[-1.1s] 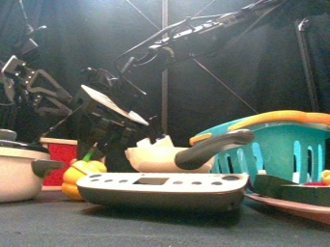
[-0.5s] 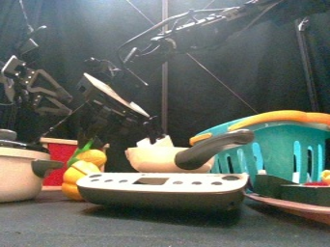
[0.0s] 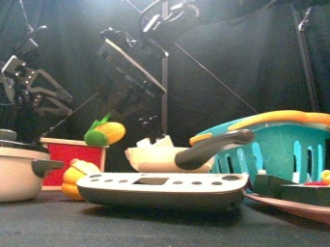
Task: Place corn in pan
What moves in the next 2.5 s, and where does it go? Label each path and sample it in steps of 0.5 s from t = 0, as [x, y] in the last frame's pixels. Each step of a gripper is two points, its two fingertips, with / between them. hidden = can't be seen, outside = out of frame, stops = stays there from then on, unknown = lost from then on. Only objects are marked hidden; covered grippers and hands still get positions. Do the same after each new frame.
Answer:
toy corn with green husk: [104, 133] [143, 107] [174, 133] [174, 142] [172, 152] [172, 155]
right gripper: [100, 120]/[109, 121] [135, 88]/[141, 91] [163, 117]/[169, 120] [166, 125]/[171, 129] [162, 126]/[173, 136] [161, 110]/[174, 126]

